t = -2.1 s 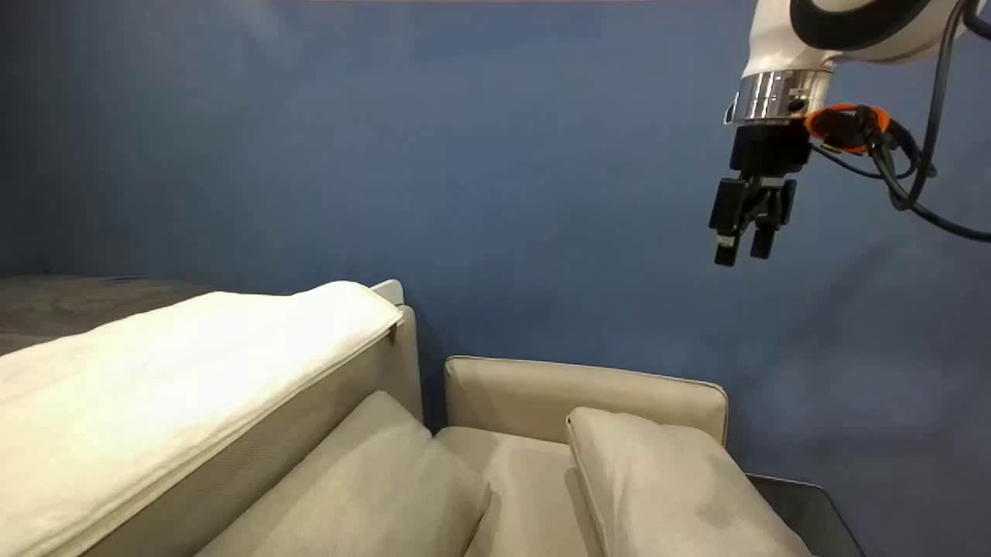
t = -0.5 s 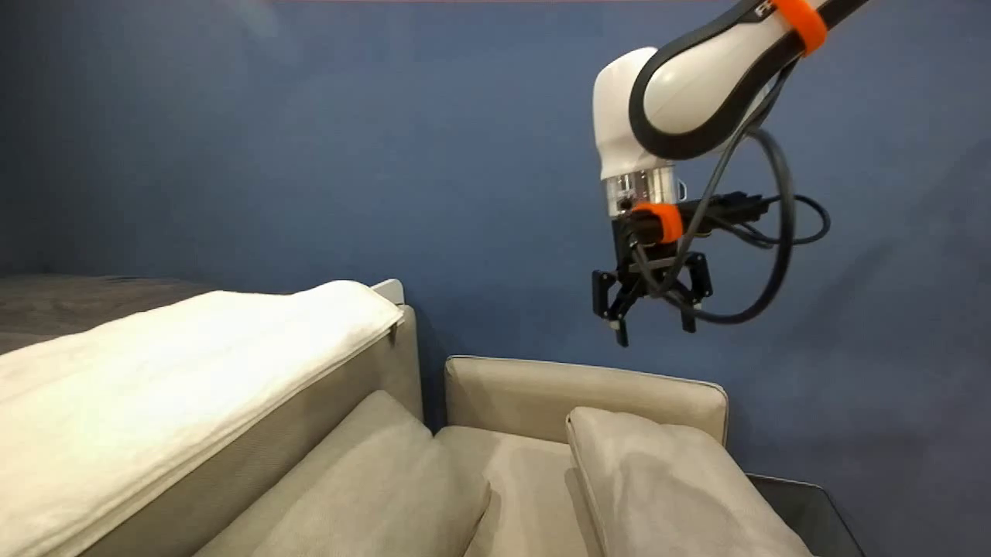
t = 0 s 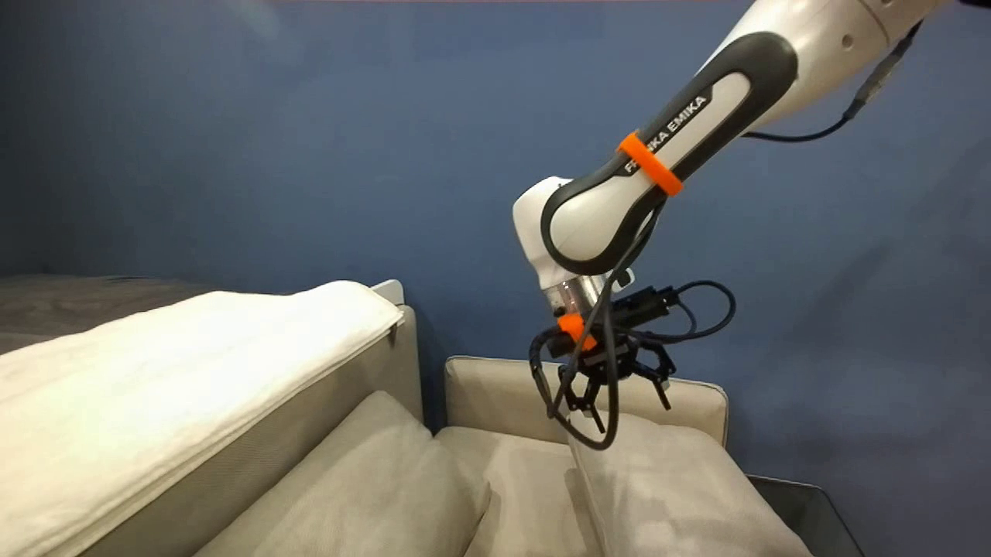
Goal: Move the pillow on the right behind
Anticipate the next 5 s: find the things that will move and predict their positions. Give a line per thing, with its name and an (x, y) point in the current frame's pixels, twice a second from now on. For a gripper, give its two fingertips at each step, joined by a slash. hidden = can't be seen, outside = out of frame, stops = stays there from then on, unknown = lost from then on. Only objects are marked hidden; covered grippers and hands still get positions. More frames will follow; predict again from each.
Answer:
beige rectangular pillow: (684, 511) (684, 511) (684, 511) (684, 511) (684, 511) (684, 511) (684, 511) (684, 511) (685, 510) (691, 508) (709, 501)
gripper: (663, 404)/(604, 425) (656, 406)/(599, 427) (661, 472)/(606, 496) (666, 525)/(614, 550) (669, 526)/(618, 552) (667, 538)/outside (667, 544)/outside (663, 552)/outside outside (660, 535)/(655, 537) (694, 489)/(689, 489)

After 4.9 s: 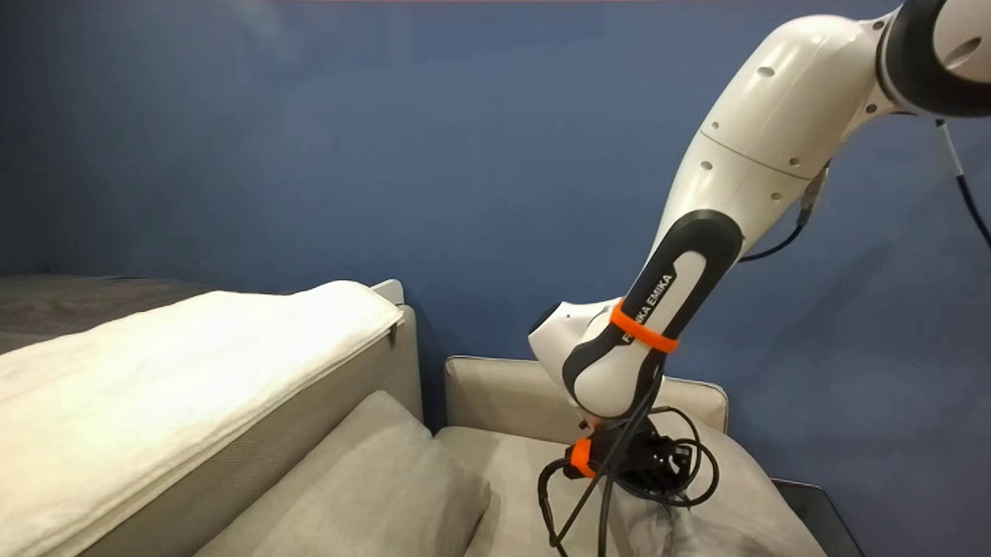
beige rectangular pillow: (705, 504) (720, 493) (668, 494) (611, 497) stops
gripper: (683, 503)/(678, 503) (709, 450)/(704, 449) (715, 375)/(710, 373) (720, 365)/(715, 364) (720, 366)/(714, 364) (667, 380)/(636, 368) (637, 392)/(592, 379) (616, 400)/(579, 391) (599, 418)/(565, 404) (601, 419)/(569, 406) (599, 441)/(568, 426)

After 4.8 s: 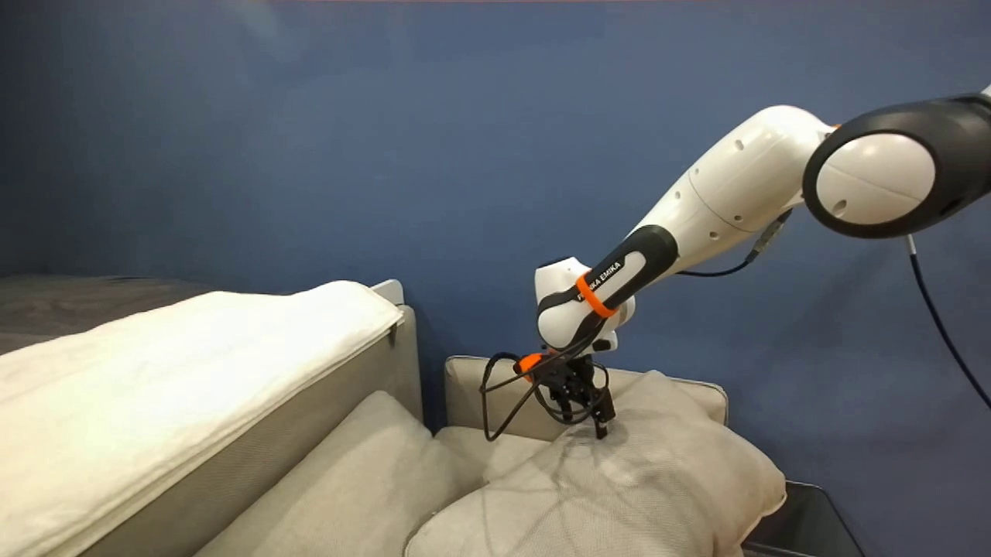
beige rectangular pillow: (607, 497) (607, 497) (608, 497) (609, 498) (606, 495) (602, 489) (595, 481) (585, 473) (579, 460) (590, 430) (613, 394)
gripper: (601, 433)/(570, 418) (598, 449)/(568, 434) (607, 456)/(582, 447) (594, 450)/(585, 447) (587, 445)/(585, 445) (579, 429)/(578, 428) (573, 416)/(571, 415) (570, 401)/(569, 400) (578, 385)/(577, 383) (603, 355)/(602, 353) (630, 313)/(629, 311)

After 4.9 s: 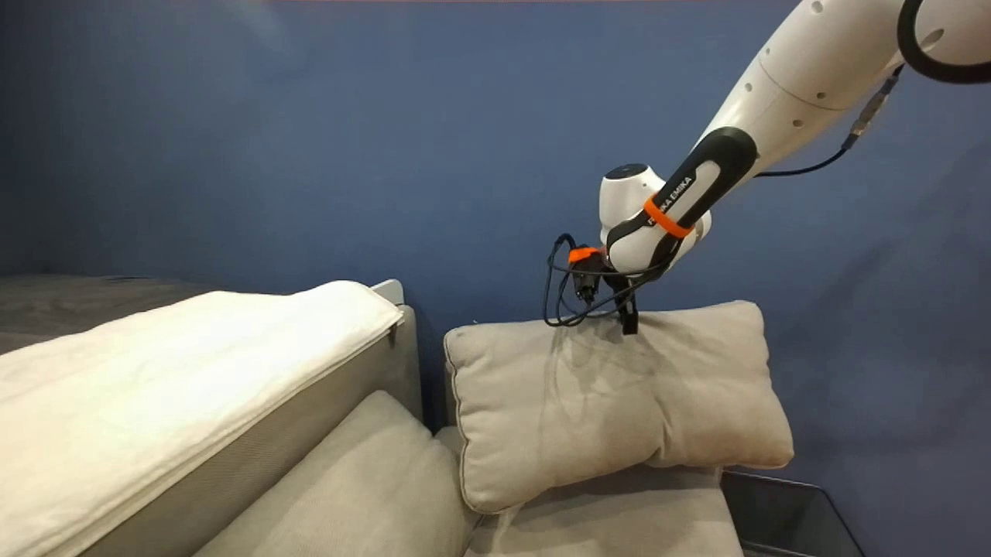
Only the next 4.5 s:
beige rectangular pillow: (613, 399) (613, 381) (614, 370) (612, 391) (602, 430) stops
gripper: (623, 325)/(623, 324) (629, 293)/(629, 291) (611, 293)/(612, 292) (585, 309)/(586, 307) (558, 283)/(558, 281) (539, 289)/(541, 279) (514, 306)/(511, 281) (513, 331)/(498, 303) (561, 361)/(529, 337) (674, 405)/(621, 393)

